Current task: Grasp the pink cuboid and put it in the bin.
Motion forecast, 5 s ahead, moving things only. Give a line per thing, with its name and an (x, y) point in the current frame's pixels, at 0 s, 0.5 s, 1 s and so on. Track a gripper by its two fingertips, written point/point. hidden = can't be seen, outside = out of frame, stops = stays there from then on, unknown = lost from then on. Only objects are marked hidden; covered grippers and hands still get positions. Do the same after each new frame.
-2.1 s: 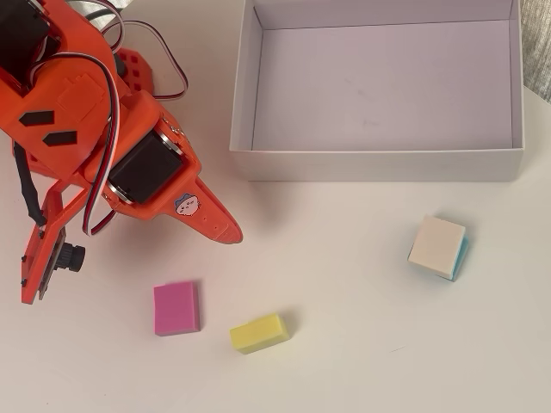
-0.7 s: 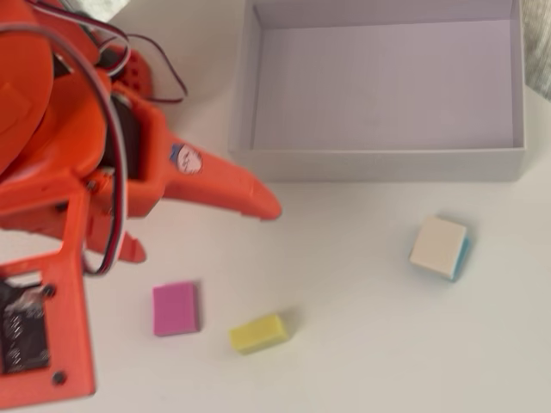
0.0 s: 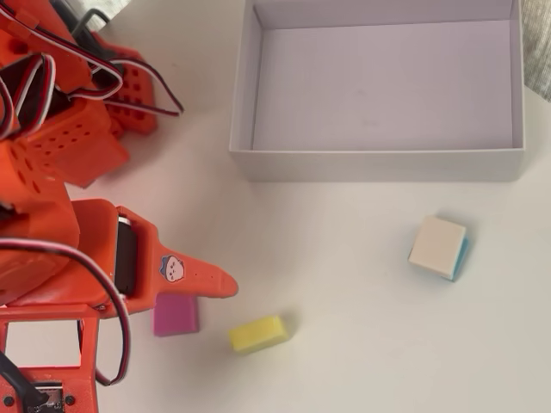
pink cuboid: (176, 308) (176, 308) (176, 308) (176, 308) (174, 309) (173, 309) (170, 308) (158, 311) (164, 274) (375, 77) (358, 92)
orange gripper: (236, 288)/(117, 305) (228, 310)/(128, 316) (226, 314)/(140, 313) (213, 324)/(145, 319) (202, 325)/(147, 317) (204, 317)/(148, 311) (204, 305)/(147, 304) (186, 305)/(138, 305) (195, 272)/(140, 266) (403, 78)/(354, 81) (414, 87)/(362, 106)

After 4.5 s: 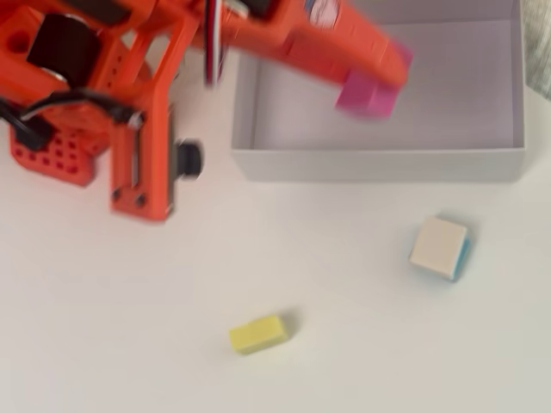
pink cuboid: (375, 77) (358, 92) (341, 106) (325, 120) stops
orange gripper: (403, 78)/(354, 81) (414, 87)/(362, 106) (425, 96)/(371, 130) (437, 105)/(380, 155) (297, 250)/(289, 250) (227, 291)/(224, 287) (217, 271)/(214, 268) (209, 259)/(206, 257) stops

